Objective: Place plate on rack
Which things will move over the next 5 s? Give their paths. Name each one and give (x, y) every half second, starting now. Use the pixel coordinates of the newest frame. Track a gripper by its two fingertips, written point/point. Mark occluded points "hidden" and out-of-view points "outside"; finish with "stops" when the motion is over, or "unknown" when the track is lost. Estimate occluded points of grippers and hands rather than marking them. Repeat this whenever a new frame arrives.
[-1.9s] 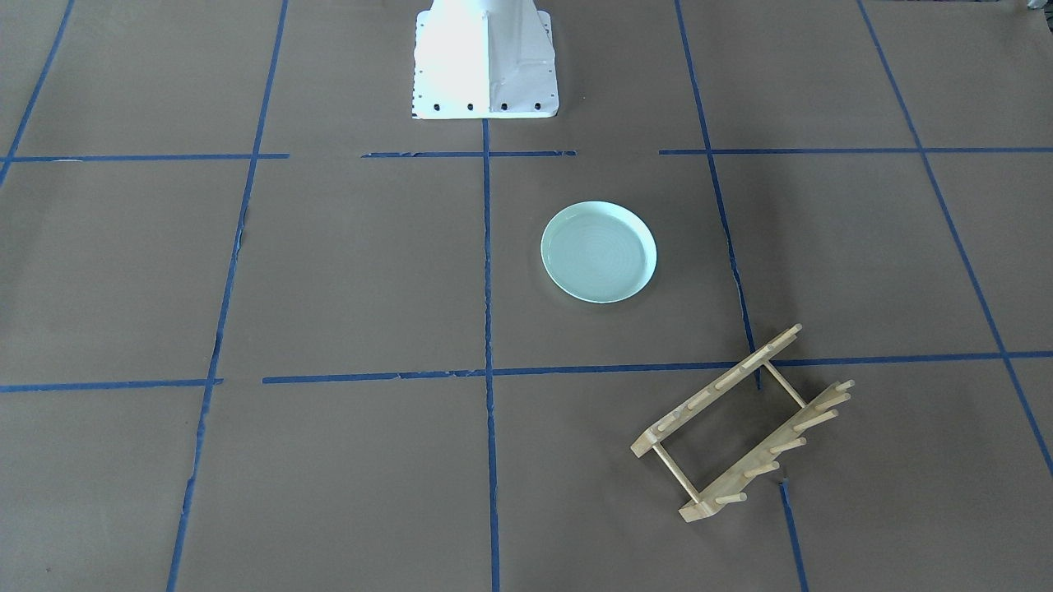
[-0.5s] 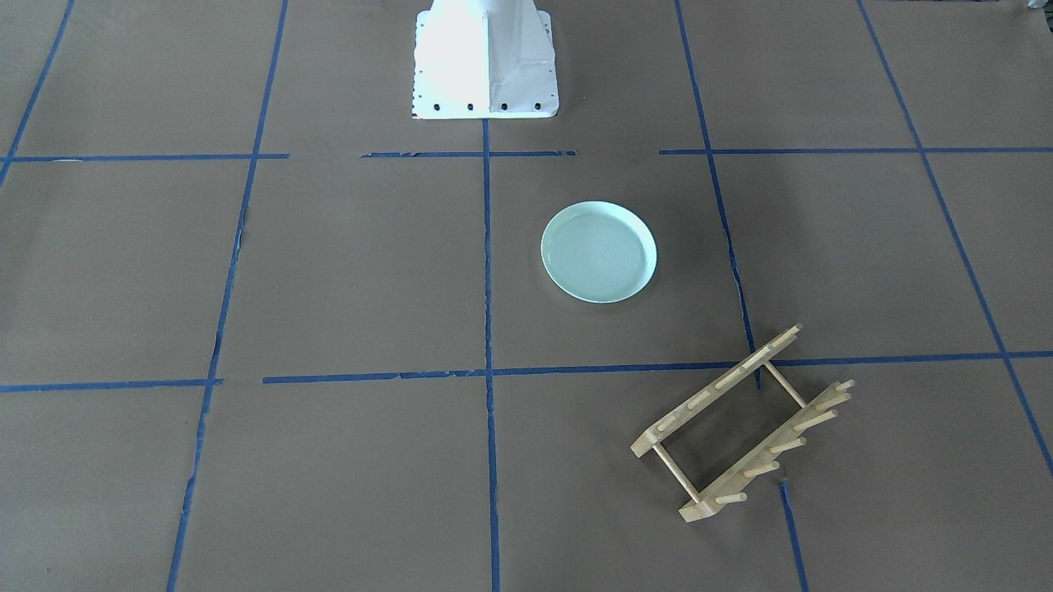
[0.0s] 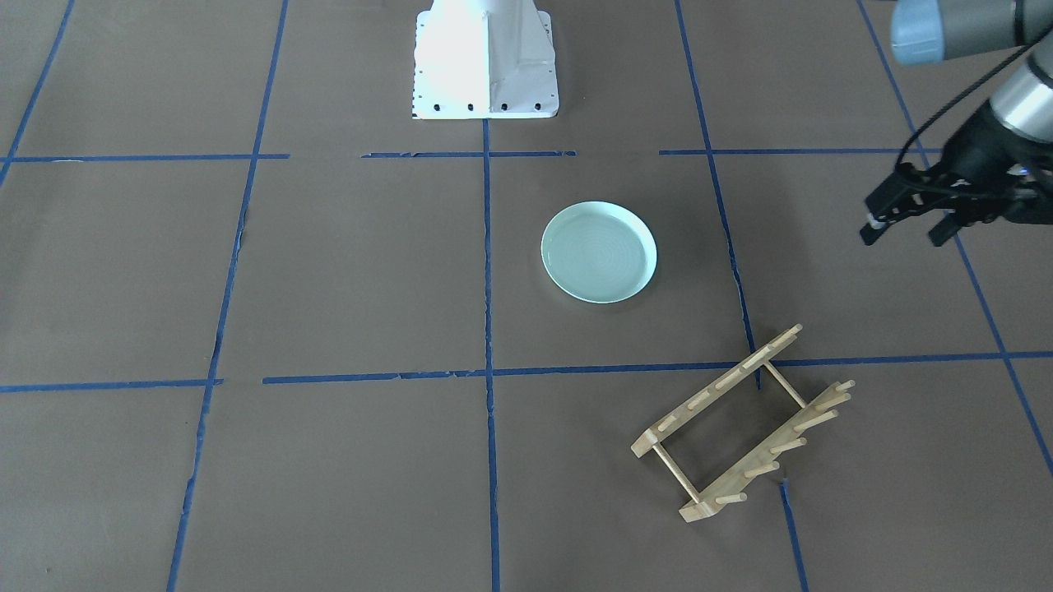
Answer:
light blue plate: (599, 252) (599, 252) (599, 252) (598, 253) (596, 256) (596, 257) (594, 265) (591, 281) (589, 296) (630, 321) (706, 353)
robot's left gripper: (932, 242)/(868, 240) (683, 267)/(626, 282) (593, 270)/(541, 291) (588, 277)/(541, 298) (566, 289)/(544, 298) (559, 286)/(544, 292) (548, 284)/(547, 285) (524, 267)/(523, 268) (522, 269)/(521, 269) (630, 281)/(629, 281) (724, 315)/(723, 315)

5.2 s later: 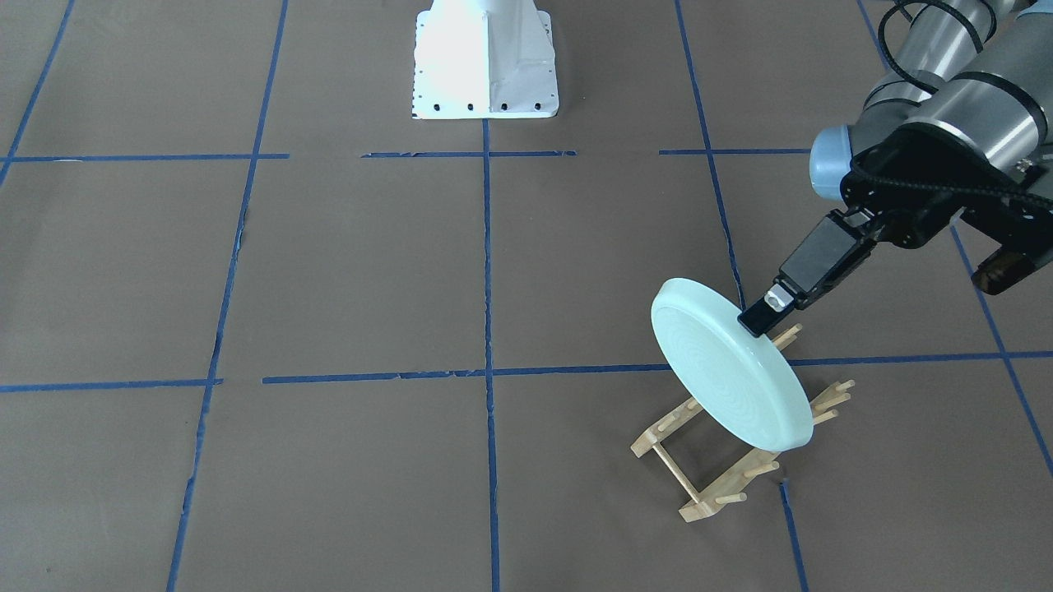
light blue plate: (730, 363) (750, 391) (770, 420) (790, 447) (772, 450) (755, 451) (740, 448) (725, 444) stops
robot's left gripper: (745, 329)/(745, 329) (806, 391)/(806, 391) (820, 423)/(820, 423) (809, 434)/(810, 434) (784, 437)/(784, 437) (773, 442)/(773, 443) (748, 439)/(747, 439) (751, 437)/(751, 437) (758, 407)/(743, 414) (836, 351)/(800, 352) (996, 335)/(936, 325)

